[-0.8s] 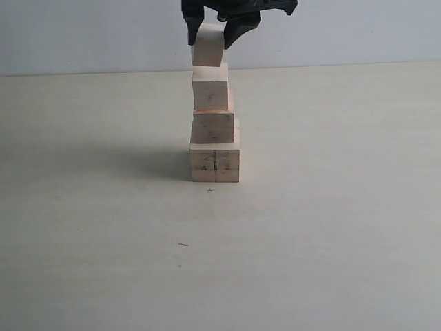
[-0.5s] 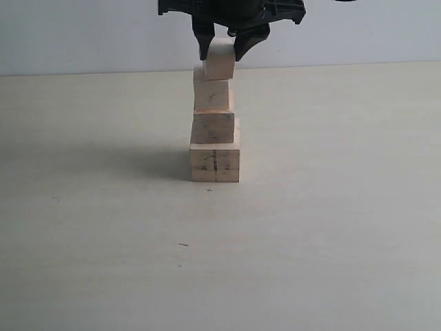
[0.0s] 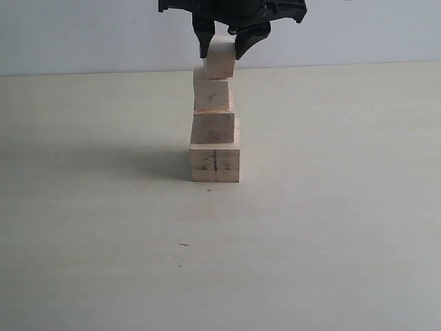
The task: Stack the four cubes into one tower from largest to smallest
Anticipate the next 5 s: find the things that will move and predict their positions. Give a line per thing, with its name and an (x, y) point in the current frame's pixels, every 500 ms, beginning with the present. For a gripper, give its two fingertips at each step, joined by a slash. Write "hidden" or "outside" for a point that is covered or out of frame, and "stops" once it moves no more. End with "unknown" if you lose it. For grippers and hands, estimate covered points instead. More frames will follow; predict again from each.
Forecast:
smallest wooden cube: (220, 57) (211, 55) (214, 54) (214, 61) (212, 61) stops
robot's right gripper: (202, 55)/(235, 57) (192, 52)/(226, 57) (195, 52)/(229, 57) (193, 56)/(230, 61) (191, 54)/(229, 59) (191, 51)/(225, 57) (192, 51)/(225, 57) (187, 50)/(229, 58) outside outside outside

